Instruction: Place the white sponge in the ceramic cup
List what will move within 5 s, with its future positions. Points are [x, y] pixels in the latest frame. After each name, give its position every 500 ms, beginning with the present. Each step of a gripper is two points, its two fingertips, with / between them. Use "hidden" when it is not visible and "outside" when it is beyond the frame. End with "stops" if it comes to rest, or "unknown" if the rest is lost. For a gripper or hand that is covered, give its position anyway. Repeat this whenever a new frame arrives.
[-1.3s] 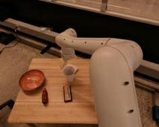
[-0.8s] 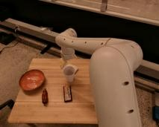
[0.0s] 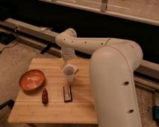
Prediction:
white sponge: [72, 69] [72, 69] [72, 69] [72, 69] hidden hidden hidden hidden hidden [68, 65] [67, 63]
robot's right gripper: [63, 69]/[75, 61] [63, 69]/[75, 61] [63, 69]/[75, 61] [62, 68]/[73, 59] [63, 69]/[73, 60] [63, 71]/[73, 63] [64, 72]/[75, 65] [67, 73]/[75, 68] [69, 72]/[72, 70] [67, 68]/[68, 68] [65, 63]/[66, 62]

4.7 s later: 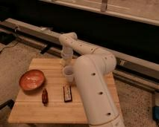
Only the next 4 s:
white sponge: [68, 65] [66, 62] [67, 62] [67, 63] [68, 66] [68, 68] [69, 70] [69, 70] [70, 71]
robot's right gripper: [66, 66]/[67, 66] [65, 61]/[66, 61] [65, 60]/[66, 60] [65, 62]/[66, 62] [66, 65]/[66, 64] [66, 68]/[68, 67] [62, 71]/[71, 67] [61, 72]/[72, 66] [61, 72]/[72, 66]

